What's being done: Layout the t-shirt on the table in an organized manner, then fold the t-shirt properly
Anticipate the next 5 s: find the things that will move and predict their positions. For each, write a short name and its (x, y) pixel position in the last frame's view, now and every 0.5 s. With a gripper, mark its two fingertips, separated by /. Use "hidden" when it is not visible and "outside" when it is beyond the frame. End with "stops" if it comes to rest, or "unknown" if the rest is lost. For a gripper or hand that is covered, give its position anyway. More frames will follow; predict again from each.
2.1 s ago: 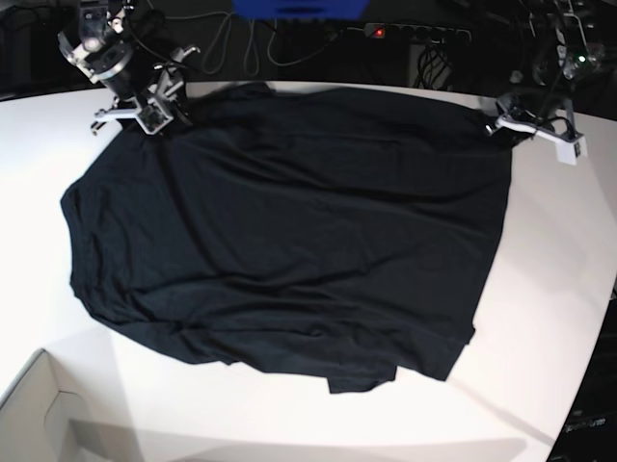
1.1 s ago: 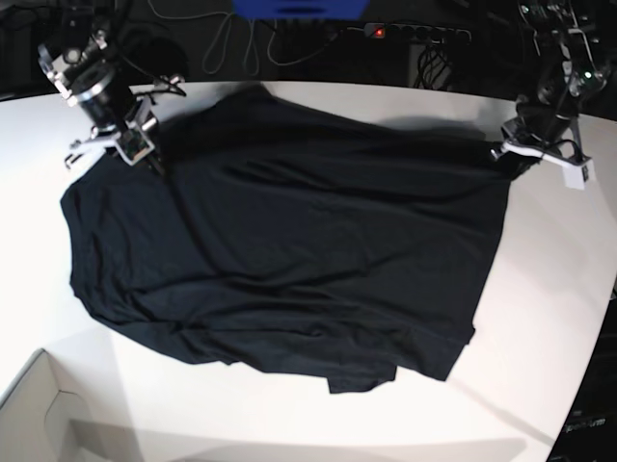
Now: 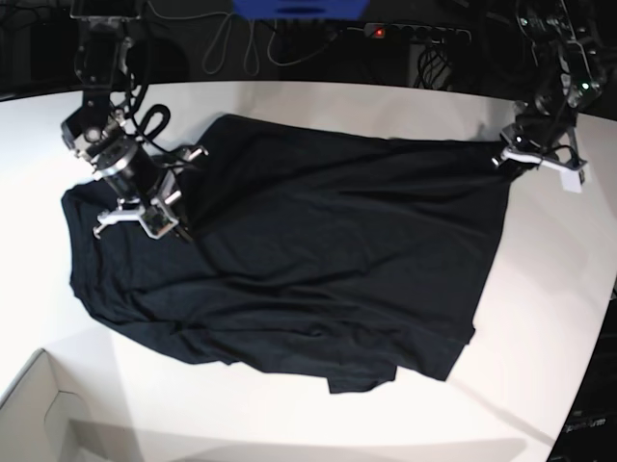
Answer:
robot's left gripper: (508, 173)/(507, 174) (507, 178)/(505, 180) (507, 177)/(505, 179) (515, 163)/(492, 179) (515, 158)/(493, 177) (502, 164)/(501, 166) (502, 165)/(500, 167) (502, 168)/(500, 169) (504, 168)/(503, 169) (512, 168)/(511, 170) (513, 169)/(511, 170)
robot's right gripper: (185, 235)/(184, 236) (185, 252)/(184, 253) (184, 262)/(183, 263) (187, 255)/(186, 255) (187, 247)/(186, 248) (176, 249)/(174, 250) (190, 222)/(157, 244) (183, 166)/(153, 185) (193, 165)/(166, 181) (144, 154)/(144, 155) (181, 145)/(180, 145)

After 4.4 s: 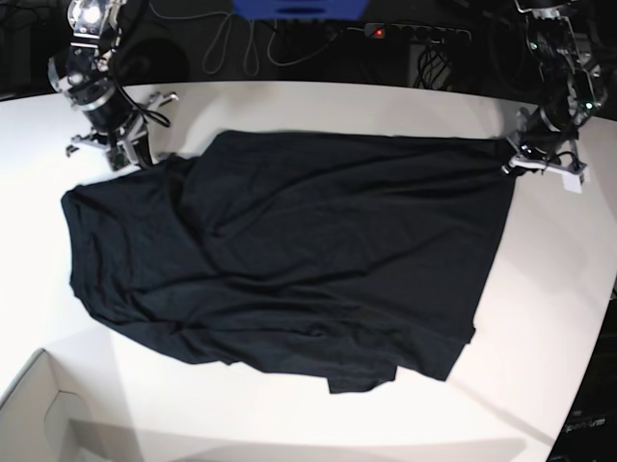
robot's right gripper: (146, 165)/(145, 166) (176, 148)/(175, 148) (220, 135)/(208, 143) (236, 167)/(216, 180) (230, 172)/(211, 185) (212, 212)/(210, 214) (216, 229)/(210, 233) (224, 220)/(194, 240) (234, 199)/(203, 218) (231, 211)/(210, 224) (219, 215)/(217, 216)

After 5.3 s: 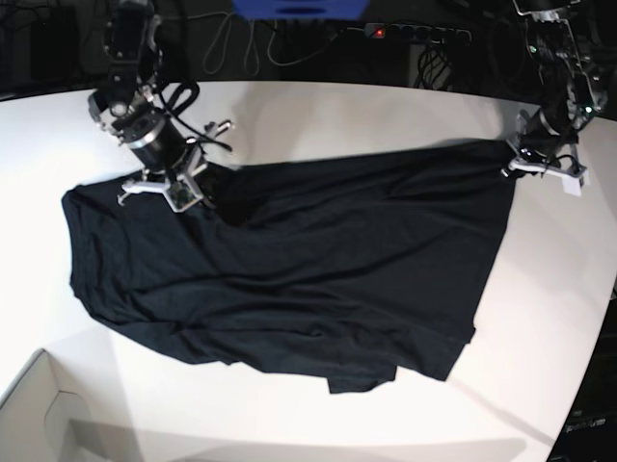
black long-sleeve t-shirt: (293, 260) (293, 254) (294, 240) (297, 231) (299, 228) (300, 227) (300, 227) (300, 227) (297, 233) (292, 247) (286, 261)
robot's left gripper: (512, 172)/(510, 173) (512, 171)/(511, 173) (514, 165)/(512, 166) (529, 144)/(527, 146) (528, 144)/(526, 145) (528, 144)/(526, 145) (528, 143)/(526, 145) (527, 143)/(526, 144) (527, 144)/(526, 145) (532, 160)/(530, 161) (537, 214)/(535, 215)
robot's right gripper: (208, 204)/(206, 206) (207, 137)/(205, 139) (192, 106)/(190, 108) (196, 86)/(195, 87) (205, 75)/(203, 76) (213, 64)/(199, 73) (226, 80)/(199, 97) (234, 80)/(207, 96) (217, 96)/(215, 97) (200, 133)/(198, 134) (195, 196)/(193, 197)

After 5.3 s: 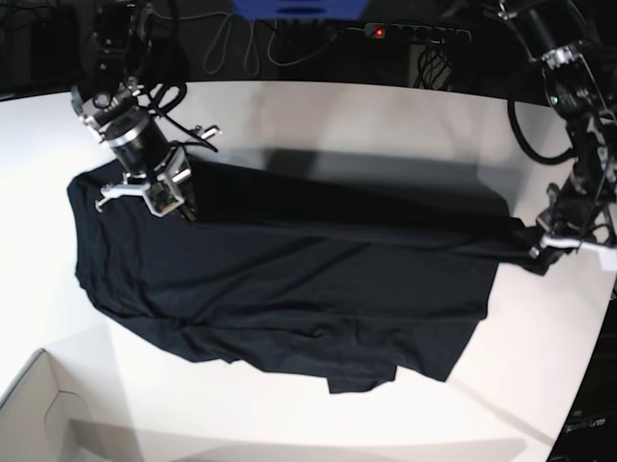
black long-sleeve t-shirt: (282, 269) (282, 270) (282, 270) (282, 270) (282, 270) (281, 269) (280, 269) (288, 264) (295, 253) (302, 231) (304, 224)
robot's left gripper: (542, 259)/(541, 260) (511, 266)/(510, 267) (508, 284)/(507, 285) (520, 263)/(504, 279) (515, 235)/(500, 252) (498, 241)/(483, 255) (489, 240)/(487, 242) (506, 230)/(503, 232) (515, 216)/(512, 218) (530, 184)/(527, 186) (530, 169)/(528, 172)
robot's right gripper: (191, 216)/(189, 217) (188, 221)/(186, 223) (191, 230)/(190, 231) (192, 224)/(166, 238) (177, 190)/(147, 206) (158, 186)/(128, 200) (154, 154)/(124, 168) (164, 160)/(135, 174) (154, 146)/(152, 147) (155, 111)/(153, 112) (157, 109)/(155, 110)

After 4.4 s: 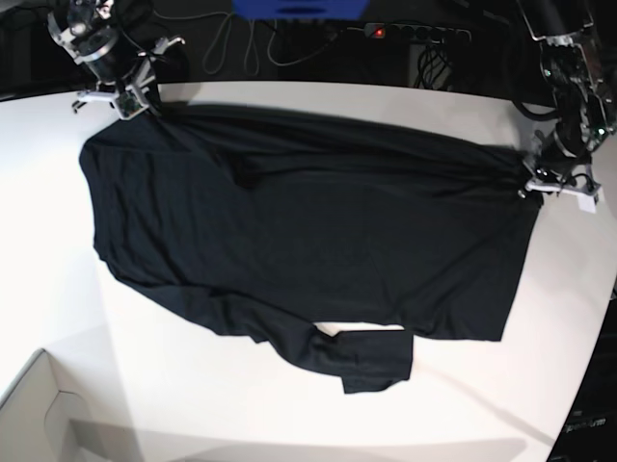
black long-sleeve t-shirt: (302, 232) (304, 225) (305, 221) stops
robot's left gripper: (530, 190)/(527, 193) (530, 172)/(528, 175) (530, 162)/(527, 164) (532, 159)/(529, 161) (553, 148)/(537, 164) (588, 239)/(571, 257) (546, 294)/(523, 305) (525, 298)/(500, 305) (520, 311)/(495, 318) (515, 301)/(490, 308) (508, 300)/(498, 303)
robot's right gripper: (155, 113)/(153, 114) (156, 109)/(154, 111) (173, 92)/(161, 99) (176, 87)/(156, 99) (150, 104)/(128, 115) (146, 138)/(124, 149) (132, 170)/(106, 179) (128, 173)/(103, 182) (127, 179)/(102, 188) (126, 195)/(100, 204) (122, 233)/(96, 241)

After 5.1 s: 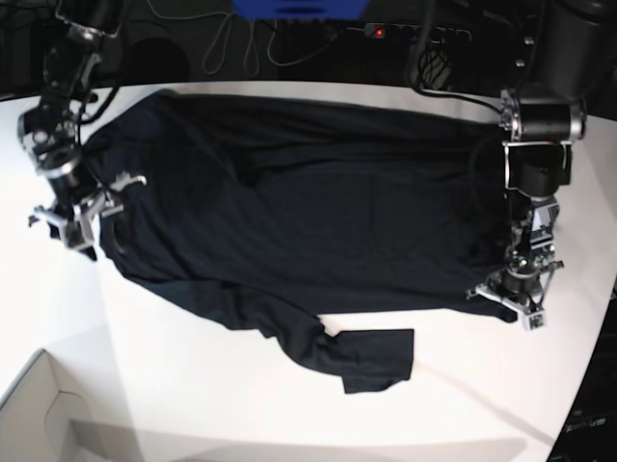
black long-sleeve t-shirt: (308, 217) (308, 217) (308, 217) (308, 217) (307, 218) (305, 213) (305, 205) (307, 193) (309, 183) stops
robot's left gripper: (506, 301)/(502, 302) (504, 300)/(502, 300) (504, 298)/(502, 298) (505, 297)/(503, 298) (505, 299)/(503, 299) (518, 300)/(516, 301) (532, 275)/(530, 276) (540, 233)/(538, 234) (543, 200)/(541, 201) (546, 188)/(544, 189) (538, 165)/(526, 172)
robot's right gripper: (119, 247)/(93, 255) (163, 287)/(135, 297) (155, 284)/(129, 293) (157, 280)/(135, 287) (124, 300)/(123, 301) (115, 278)/(114, 278) (113, 265)/(111, 266) (111, 231)/(110, 232) (112, 191)/(110, 192) (118, 167)/(116, 167) (120, 156)/(118, 157)

